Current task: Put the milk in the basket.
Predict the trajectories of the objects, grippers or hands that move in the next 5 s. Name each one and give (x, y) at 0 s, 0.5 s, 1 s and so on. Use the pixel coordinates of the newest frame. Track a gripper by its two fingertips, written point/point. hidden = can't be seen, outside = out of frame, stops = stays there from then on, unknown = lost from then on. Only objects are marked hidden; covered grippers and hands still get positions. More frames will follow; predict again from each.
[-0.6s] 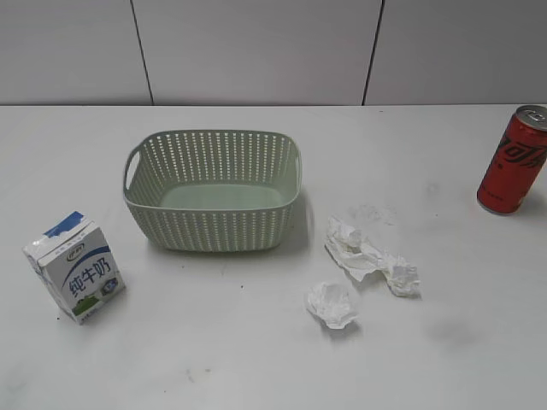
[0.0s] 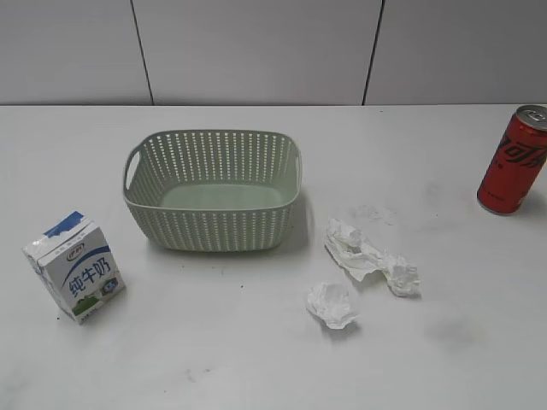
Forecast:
white and blue milk carton: (75, 267) (75, 267) (75, 267) (75, 267) (75, 267) (74, 246) (84, 142) (176, 88) (240, 155) (248, 178) (248, 180)
robot's left gripper: outside outside outside outside (26, 224)/(60, 253) (52, 259)/(75, 282) (41, 121)/(58, 138) (164, 75)/(179, 93) (232, 150)/(244, 167) (237, 163)/(254, 187) (208, 80)/(243, 104)

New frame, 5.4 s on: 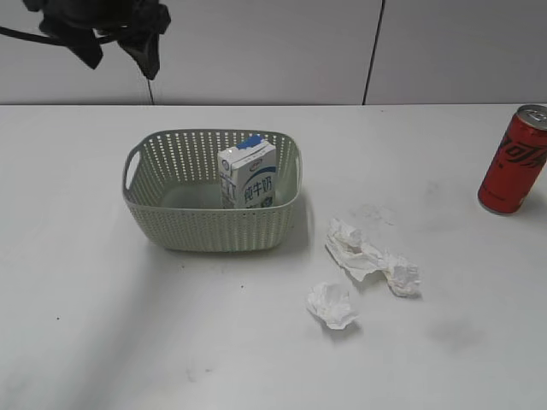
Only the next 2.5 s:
robot's left gripper: (107, 59)/(153, 73) (3, 98)/(57, 108) outside outside outside outside

